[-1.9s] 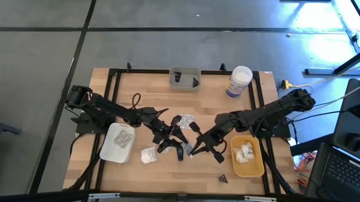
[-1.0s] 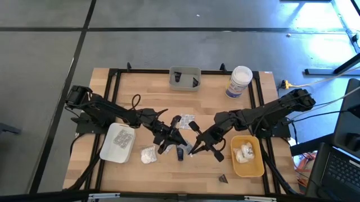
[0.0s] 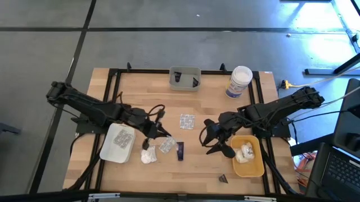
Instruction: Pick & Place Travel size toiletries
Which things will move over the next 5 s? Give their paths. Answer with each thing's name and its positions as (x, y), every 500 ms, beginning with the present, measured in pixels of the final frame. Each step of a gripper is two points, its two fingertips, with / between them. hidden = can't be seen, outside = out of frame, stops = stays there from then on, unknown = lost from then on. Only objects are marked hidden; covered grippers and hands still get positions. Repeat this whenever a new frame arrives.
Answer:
silver blister pack: (173, 142) (154, 139) (134, 135) (127, 134) (125, 136) (124, 137) (125, 139) stops
robot's left gripper: (170, 136)/(170, 136) (148, 139)/(148, 139) (129, 135)/(129, 135) (118, 136)/(118, 136) (123, 142)/(123, 142) (112, 142)/(112, 142) (114, 140)/(114, 140) (124, 142)/(125, 143) (119, 144)/(123, 148) (123, 145)/(127, 149) (138, 137)/(140, 141)
robot's right gripper: (206, 154)/(202, 146) (205, 147)/(204, 141) (204, 145)/(203, 141) (204, 144)/(203, 142) (204, 144)/(203, 141) (204, 144)/(203, 140) (203, 143)/(203, 141) (204, 143)/(203, 140) (204, 143)/(203, 140) (203, 143)/(203, 141) (200, 144)/(199, 140)

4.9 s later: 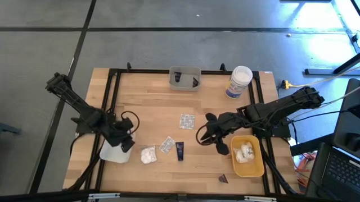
robot's left gripper: (133, 139)/(135, 143) (152, 130)/(151, 137) (164, 134)/(162, 140) (169, 134)/(167, 140) (169, 129)/(168, 134) stops
robot's right gripper: (201, 143)/(201, 140) (200, 144)/(198, 140) (200, 144)/(198, 140) (202, 146)/(202, 144) (209, 159)/(209, 159) (209, 165)/(209, 165) (225, 174)/(225, 174) (224, 179)/(227, 176) stops

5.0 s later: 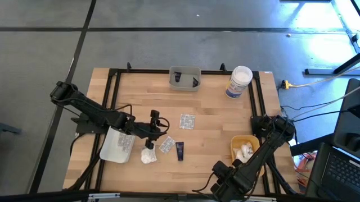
robot's right gripper: (223, 180)/(226, 176) (225, 178)/(226, 177) (225, 178)/(225, 177) (224, 176)/(224, 176) (219, 170)/(219, 169) (210, 154)/(210, 154) (203, 134)/(203, 134) (195, 111)/(195, 110) (190, 81)/(190, 81) (193, 64)/(193, 64) (194, 63)/(194, 63)

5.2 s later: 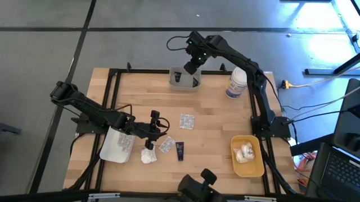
robot's right gripper: (193, 65)/(193, 65) (192, 69)/(192, 69) (192, 73)/(192, 73) (191, 75)/(191, 75) (190, 76)/(190, 76) (190, 77)/(190, 76) (190, 77)/(190, 76) (188, 78)/(189, 77) (188, 74)/(190, 72) (190, 79)/(190, 78) (194, 92)/(194, 92)

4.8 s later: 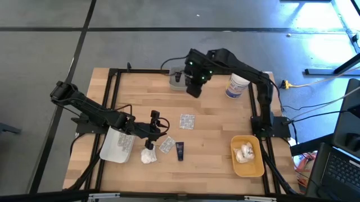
robot's left gripper: (168, 128)/(167, 133) (168, 128)/(167, 133) (168, 128)/(167, 133) (168, 128)/(167, 133) (168, 128)/(167, 133) (169, 128)/(167, 133) (169, 128)/(168, 133) (168, 131)/(167, 137) (162, 139)/(160, 145) (160, 146)/(159, 152) (168, 146)/(168, 152)
robot's right gripper: (192, 86)/(192, 85) (193, 101)/(193, 101) (193, 119)/(193, 119) (192, 139)/(192, 139) (203, 134)/(203, 134) (215, 128)/(215, 127) (223, 120)/(223, 120) (223, 120)/(223, 117) stops

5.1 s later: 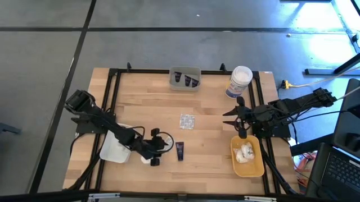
silver blister pack: (167, 145) (167, 145) (167, 144) (168, 142) (168, 141) (168, 141) (173, 139) (179, 137) (183, 135) stops
robot's left gripper: (169, 146)/(169, 151) (169, 144)/(170, 149) (167, 143)/(168, 148) (167, 144)/(168, 146) (167, 145)/(167, 145) (167, 146)/(167, 146) (168, 146)/(168, 146) (174, 140)/(174, 140) (178, 141)/(178, 141) stops
robot's right gripper: (223, 122)/(223, 116) (223, 123)/(223, 115) (223, 123)/(223, 115) (223, 122)/(223, 115) (223, 122)/(223, 116) (223, 121)/(223, 116) (208, 122)/(208, 118) (200, 127)/(201, 123) (196, 132)/(197, 126) (195, 132)/(196, 127) (193, 135)/(195, 129)

